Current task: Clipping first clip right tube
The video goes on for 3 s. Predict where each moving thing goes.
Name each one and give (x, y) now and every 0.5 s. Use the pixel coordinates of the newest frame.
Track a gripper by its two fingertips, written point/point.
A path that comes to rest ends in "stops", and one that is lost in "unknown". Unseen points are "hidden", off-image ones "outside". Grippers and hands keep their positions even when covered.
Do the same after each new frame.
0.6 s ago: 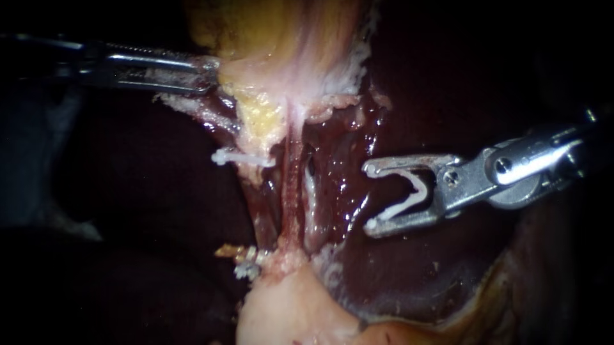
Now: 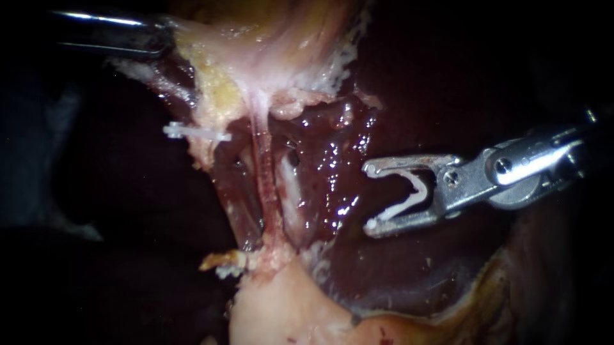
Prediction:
white surgical clip: (399, 195) (353, 217) (305, 227) (272, 232) (261, 252) (257, 263) (253, 269)
reddish tissue tube: (266, 174) (266, 174) (266, 175) (266, 175) (263, 184) (260, 188) (257, 190)
right gripper: (366, 168)/(366, 230) (321, 192)/(317, 250) (282, 203)/(271, 259) (244, 213)/(229, 271) (231, 234)/(225, 288) (225, 247)/(222, 292) (220, 256)/(219, 293)

